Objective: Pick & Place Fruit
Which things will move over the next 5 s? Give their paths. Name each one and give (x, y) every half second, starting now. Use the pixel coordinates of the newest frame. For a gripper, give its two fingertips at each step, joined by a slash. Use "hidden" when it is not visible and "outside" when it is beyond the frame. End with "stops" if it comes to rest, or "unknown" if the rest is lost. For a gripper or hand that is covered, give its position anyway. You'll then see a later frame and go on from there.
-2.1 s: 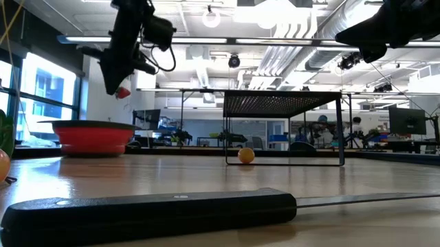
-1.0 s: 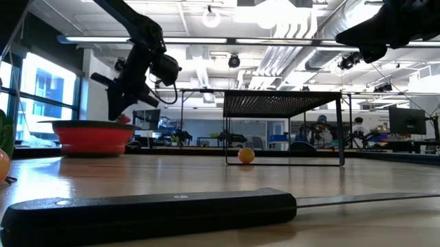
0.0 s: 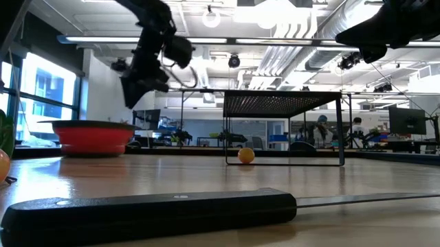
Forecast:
robot's left gripper: (125, 106)/(128, 108) (157, 94)/(157, 94) (162, 86)/(162, 86) (140, 49)/(140, 49) (143, 50)/(143, 50) (154, 52)/(154, 52) (154, 52)/(154, 52) (133, 11)/(133, 11) outside stops
robot's right gripper: (336, 37)/(336, 37) (337, 37)/(337, 37) (338, 36)/(338, 36) (338, 34)/(338, 34) (327, 26)/(327, 26) (320, 41)/(320, 41) stops

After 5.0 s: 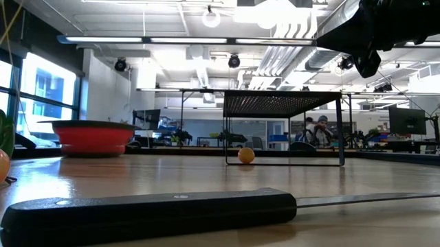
robot's left gripper: outside (126, 3)/outside (125, 4)/outside (90, 61)/(39, 37) (54, 115)/outside (16, 161)/outside (15, 175)/outside (18, 176)/outside (13, 177)/outside outside outside

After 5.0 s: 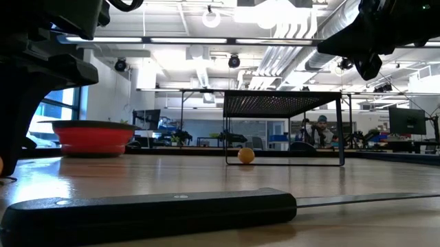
round orange fruit: (0, 165) (0, 165) (1, 159) (102, 110) (174, 60) (140, 51) (98, 77) (82, 105) hidden hidden hidden
robot's left gripper: outside outside (0, 173)/outside (116, 120)/(100, 119) (181, 69)/(178, 66) (144, 55)/(143, 57) (99, 77)/(105, 82) (80, 103)/(87, 108) (88, 113)/(96, 118) (88, 113)/(99, 120) (91, 112)/(102, 120)
robot's right gripper: (317, 47)/(317, 47) (317, 47)/(317, 47) (318, 47)/(318, 47) (321, 43)/(321, 43) (325, 40)/(325, 40) (325, 40)/(325, 40) (325, 40)/(325, 40) (325, 40)/(325, 40) (325, 41)/(325, 41) (326, 45)/(326, 45) (326, 44)/(326, 45)

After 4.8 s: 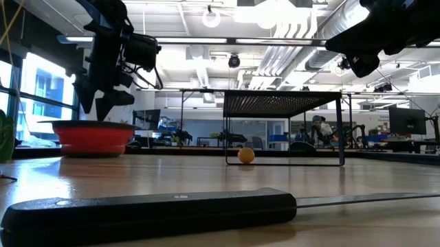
robot's left gripper: (88, 112)/(100, 120) (116, 105)/(122, 109) (147, 96)/(148, 96) (181, 74)/(182, 74) (188, 77)/(189, 77) (189, 80)/(189, 80) (183, 50)/(183, 50) (113, 8)/(113, 7) (78, 7)/outside (77, 42)/outside (82, 35)/outside
robot's right gripper: (326, 45)/(326, 45) (325, 39)/(325, 39) (324, 36)/(324, 37) (324, 37)/(324, 37) (324, 33)/(324, 33) (323, 32)/(323, 32) (323, 32)/(323, 32) (323, 32)/(323, 32) (320, 35)/(320, 35) stops

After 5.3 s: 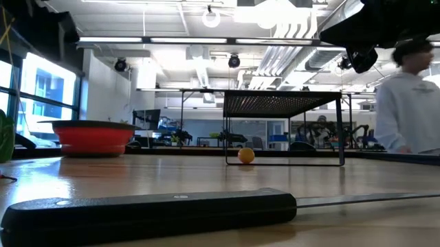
robot's left gripper: (56, 61)/(22, 18) (21, 104)/outside (26, 103)/outside (18, 114)/outside (20, 115)/outside (0, 140)/outside (19, 140)/outside (12, 159)/outside outside outside outside

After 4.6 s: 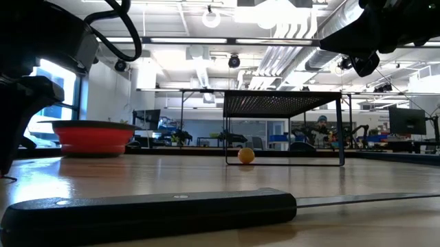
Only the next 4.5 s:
yellow-orange pear with stem: (0, 175) (0, 175) (0, 175) (0, 175) (0, 175) (0, 175) (0, 175) (0, 175) (10, 149) (68, 120)
robot's left gripper: outside outside outside outside outside outside outside outside outside (89, 122)/(83, 117)

